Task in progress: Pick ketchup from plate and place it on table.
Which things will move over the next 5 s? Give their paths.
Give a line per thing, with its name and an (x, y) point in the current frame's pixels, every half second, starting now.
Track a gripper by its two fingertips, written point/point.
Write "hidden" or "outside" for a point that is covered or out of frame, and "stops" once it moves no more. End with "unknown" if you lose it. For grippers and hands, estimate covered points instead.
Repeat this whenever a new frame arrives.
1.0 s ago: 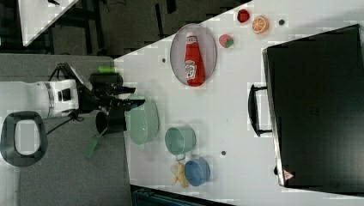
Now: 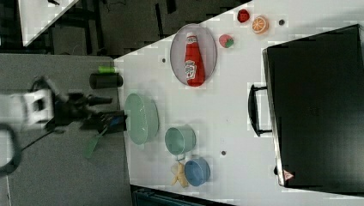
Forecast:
red ketchup bottle: (194, 61) (194, 61) (194, 61) (193, 60) (191, 59) (190, 57) (165, 62) (138, 67) (176, 93) (207, 110) (219, 113)
black robot gripper: (112, 101)/(127, 117) (143, 90)/(155, 101) (175, 79)/(184, 85) (192, 72)/(200, 75) (193, 70)/(200, 72) (193, 67)/(201, 69) (170, 76)/(178, 77) (144, 87)/(152, 87) (180, 110)/(188, 112) (206, 124)/(214, 127) (210, 120)/(219, 126)

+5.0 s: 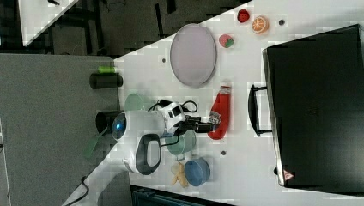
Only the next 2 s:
black robot gripper: (210, 120)/(220, 126) (178, 112)/(193, 123) (151, 110)/(168, 124) (128, 112)/(145, 129) (112, 114)/(130, 133)

